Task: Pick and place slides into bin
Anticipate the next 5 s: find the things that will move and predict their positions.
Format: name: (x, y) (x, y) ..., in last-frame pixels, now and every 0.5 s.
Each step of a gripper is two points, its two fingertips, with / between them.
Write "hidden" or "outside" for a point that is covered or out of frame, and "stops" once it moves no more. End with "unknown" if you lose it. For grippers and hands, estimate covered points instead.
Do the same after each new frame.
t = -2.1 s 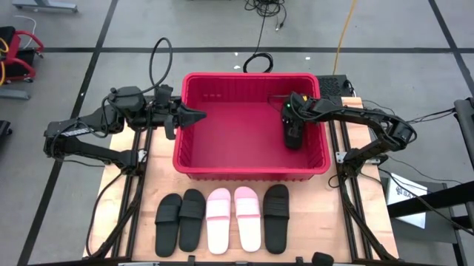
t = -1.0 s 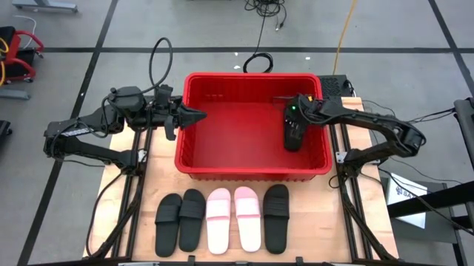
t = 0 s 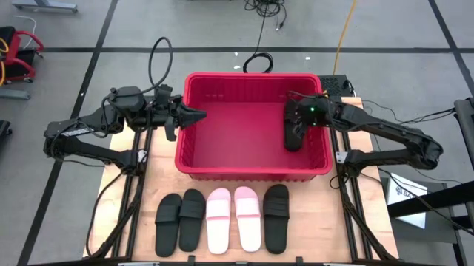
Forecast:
robot's left gripper: (207, 114)/(206, 115) (207, 115)/(207, 116) (207, 116)/(207, 117) (207, 116)/(207, 117) (207, 119)/(206, 120) (204, 126)/(203, 127) (204, 120)/(203, 121) (204, 118)/(203, 119) (203, 122)/(202, 123) (201, 127)/(201, 128) (201, 130)/(200, 130)
robot's right gripper: (290, 121)/(296, 114) (281, 115)/(285, 108) (279, 109)/(283, 102) (276, 120)/(277, 113) (274, 131)/(271, 124) (259, 171)/(254, 164) (275, 203)/(267, 195) (281, 220)/(273, 212) (280, 219)/(272, 210) (269, 222)/(266, 211) (270, 220)/(272, 208)

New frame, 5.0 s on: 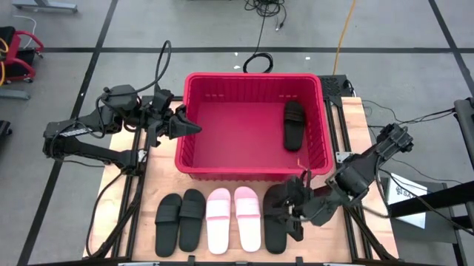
robot's right gripper: (270, 220)/(272, 208) (278, 215)/(281, 203) (283, 212)/(287, 201) (281, 218)/(284, 207) (274, 233)/(276, 221) (271, 240)/(273, 228) (277, 223)/(279, 212) (276, 219)/(279, 209) (277, 210)/(281, 200) (278, 208)/(279, 205) (279, 209)/(279, 209)

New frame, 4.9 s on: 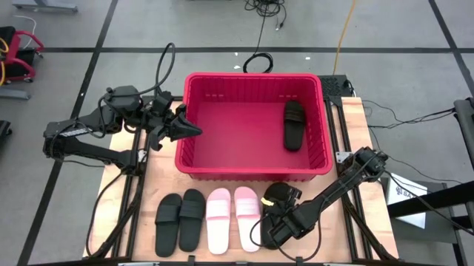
black slide sandal: (275, 216) (276, 224) (274, 220) (269, 206) (263, 182) (259, 170) (259, 166) (262, 161) stops
robot's left gripper: (201, 132)/(201, 133) (203, 126)/(202, 127) (203, 125)/(203, 125) (203, 124)/(203, 125) (201, 131)/(201, 132) (206, 124)/(205, 127) (209, 129)/(202, 138) (216, 151)/(208, 160) (218, 155)/(209, 164) (222, 153)/(214, 161) (229, 155)/(222, 164)
robot's right gripper: (279, 208)/(279, 208) (280, 209)/(280, 209) (278, 204)/(278, 204) (265, 191)/(265, 191) (260, 163)/(260, 163) (251, 152)/(251, 152) (250, 157)/(250, 157) (251, 155)/(251, 155) (252, 155)/(252, 155) (253, 157)/(253, 157) (250, 151)/(250, 151)

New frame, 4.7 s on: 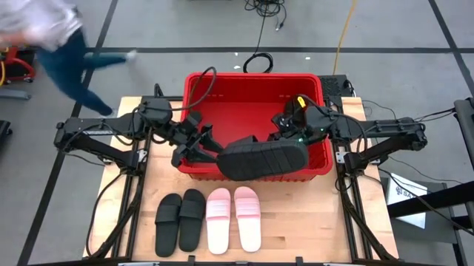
black slide sandal: (261, 159) (261, 158) (260, 157) (259, 157) (259, 154) (249, 144) (244, 118) (239, 107) (239, 100) (244, 101) (246, 103)
robot's left gripper: (226, 153)/(218, 161) (230, 156)/(222, 164) (227, 156)/(225, 157) (225, 157)/(224, 158) (225, 156)/(223, 158) (212, 144)/(211, 145) (212, 128)/(211, 130) (202, 119)/(201, 120) (210, 116)/(209, 117) (213, 116)/(212, 117) (215, 116)/(214, 117)
robot's right gripper: (251, 154)/(251, 154) (250, 151)/(250, 151) (249, 149)/(249, 149) (249, 147)/(249, 146) (248, 140)/(248, 137) (256, 132)/(255, 129) (272, 101)/(273, 98) (287, 85)/(289, 82) (284, 84)/(283, 81) (271, 89)/(270, 85) (264, 91)/(263, 88)

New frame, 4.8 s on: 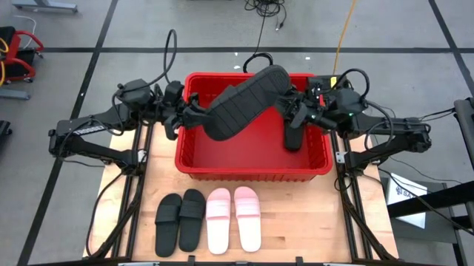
black slide sandal: (246, 103) (247, 103) (247, 104) (251, 104) (264, 105) (278, 105) (283, 108) (284, 111) (285, 114) (290, 115) (295, 116)
robot's right gripper: (264, 92)/(263, 88) (264, 91)/(263, 88) (264, 90)/(263, 88) (268, 88)/(268, 86) (283, 83)/(284, 83) (286, 89)/(287, 89) (289, 91)/(290, 92) (287, 94)/(288, 95) (284, 97)/(286, 98) (293, 99)/(295, 100) (293, 100)/(295, 101)

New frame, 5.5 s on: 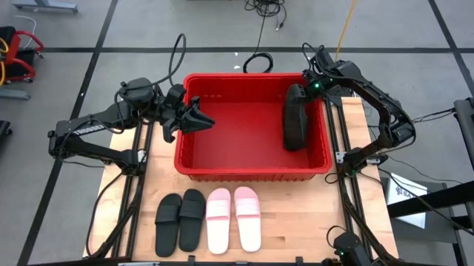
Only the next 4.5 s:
robot's right gripper: (291, 103)/(293, 103) (288, 101)/(291, 102) (289, 102)/(293, 103) (295, 97)/(301, 98) (298, 95)/(304, 95) (299, 94)/(305, 94) (301, 96)/(308, 95) (300, 87)/(310, 86) (304, 90)/(313, 90) (297, 95)/(307, 95)

